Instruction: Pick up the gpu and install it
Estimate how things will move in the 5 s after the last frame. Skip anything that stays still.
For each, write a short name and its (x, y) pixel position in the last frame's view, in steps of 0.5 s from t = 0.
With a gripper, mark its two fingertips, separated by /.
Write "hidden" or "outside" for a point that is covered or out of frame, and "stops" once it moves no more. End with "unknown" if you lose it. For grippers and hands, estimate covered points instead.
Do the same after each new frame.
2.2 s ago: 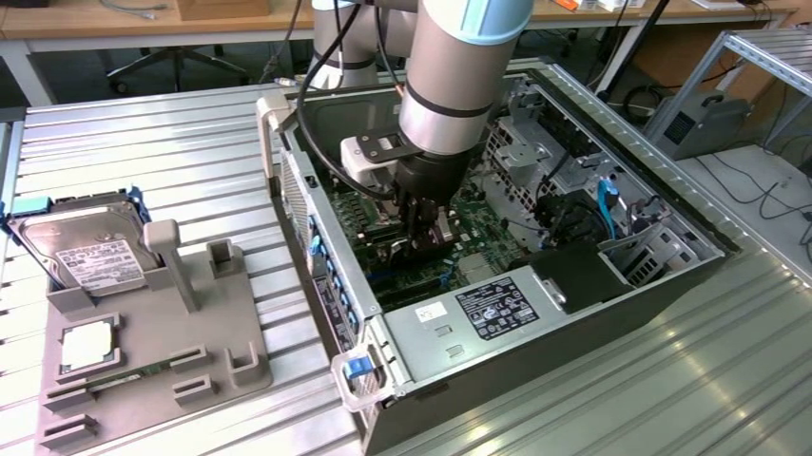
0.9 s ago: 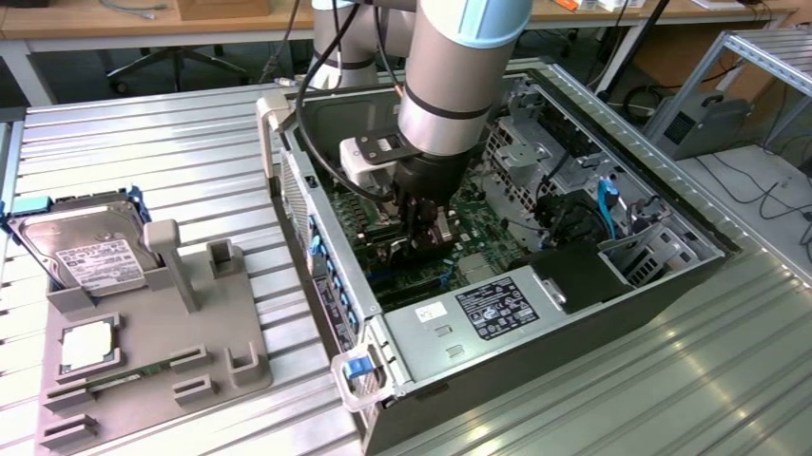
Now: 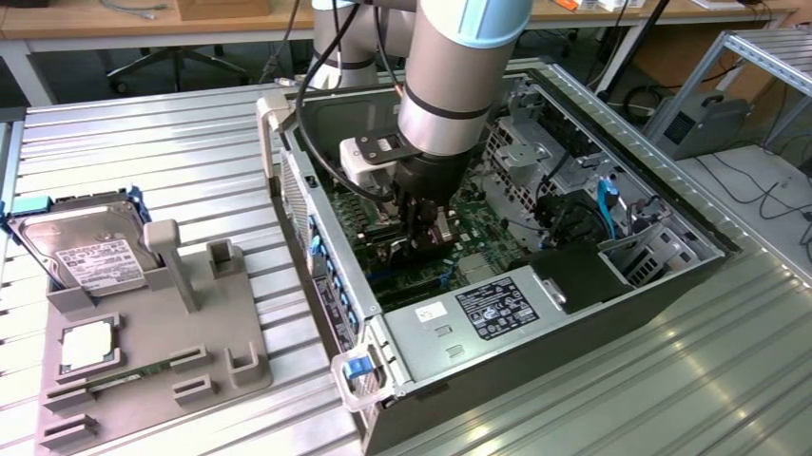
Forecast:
black robot gripper: (411, 243)/(415, 250) (410, 241)/(415, 251) (408, 239)/(415, 252) (407, 238)/(415, 253) (406, 234)/(415, 250) (405, 227)/(416, 243) (407, 214)/(420, 230) (410, 203)/(422, 219) stops

